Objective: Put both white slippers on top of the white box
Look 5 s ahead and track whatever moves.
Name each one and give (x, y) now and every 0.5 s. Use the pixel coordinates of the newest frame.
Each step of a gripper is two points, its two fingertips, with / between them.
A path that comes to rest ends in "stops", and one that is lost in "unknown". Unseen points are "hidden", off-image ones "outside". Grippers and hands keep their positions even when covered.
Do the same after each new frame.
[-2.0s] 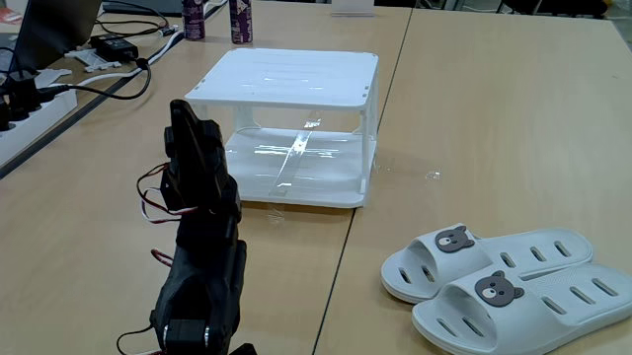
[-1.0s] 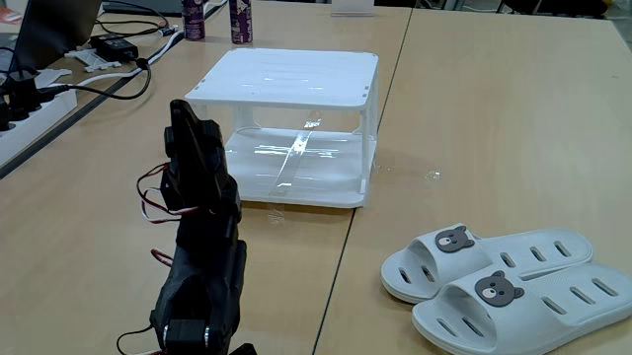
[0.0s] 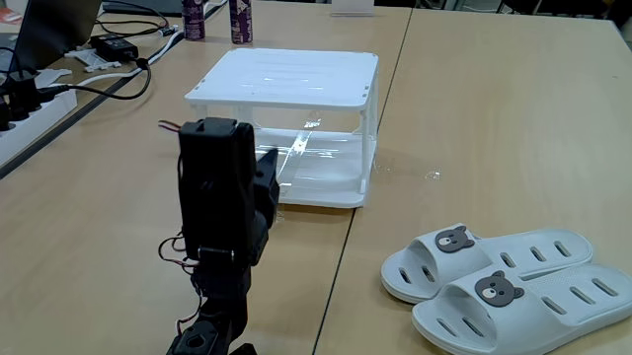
white slipper with bear: (484, 261) (484, 261) (484, 261) (484, 261) (484, 260) (485, 260) (486, 259) (498, 171) (449, 56) (294, 17) (201, 26)
gripper: (277, 146)/(277, 146) (334, 214)/(334, 214) (398, 248)/(398, 248) (411, 233)/(407, 247) (430, 231)/(425, 253) (477, 232)/(470, 254) (482, 229)/(482, 231) (504, 159)/(504, 159) outside outside (209, 6)/(209, 6)

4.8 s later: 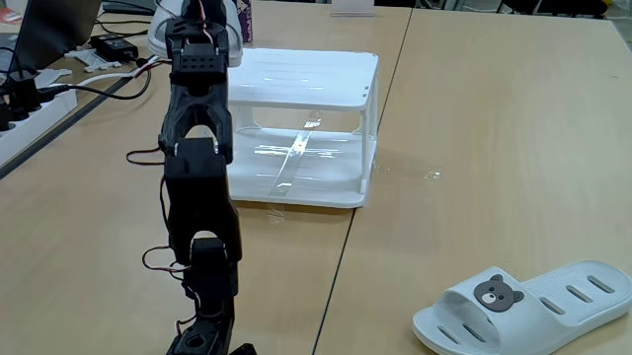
white slipper with bear: (196, 20) (210, 34) (225, 49) (237, 62) (235, 70) stops
gripper: outside outside (245, 6)/(245, 7) (247, 29)/(244, 47) (247, 38)/(243, 62) (243, 43)/(239, 70) (223, 10)/(219, 39) outside outside (346, 190)/(346, 190) (436, 294)/(436, 294)

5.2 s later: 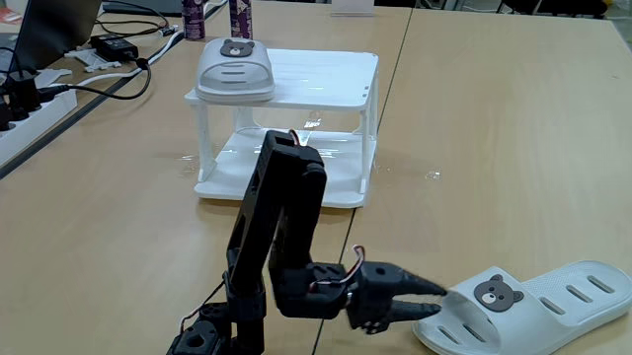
white slipper with bear: (520, 309) (520, 309) (532, 310) (575, 252) (577, 142) (440, 47) (333, 17) (307, 23) (320, 43) (334, 62) (333, 71)
gripper: (445, 297)/(443, 302) (495, 277)/(489, 298) (530, 263)/(527, 281) (550, 241)/(550, 241) (590, 49)/(590, 49) outside outside outside (317, 7)/(317, 8) (321, 22)/(319, 35) (312, 40)/(309, 54)

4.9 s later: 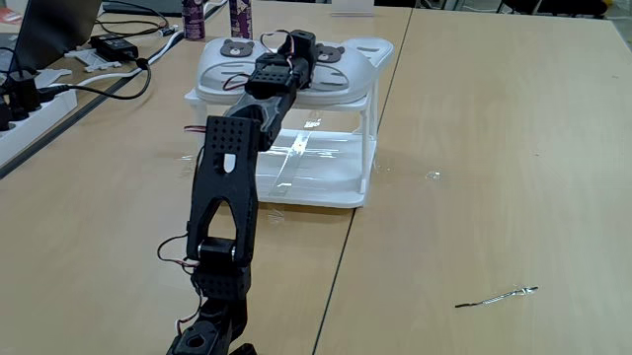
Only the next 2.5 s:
gripper: (313, 43)/(310, 57) (309, 45)/(305, 59) outside/(293, 0) outside outside (175, 97)/(175, 97)

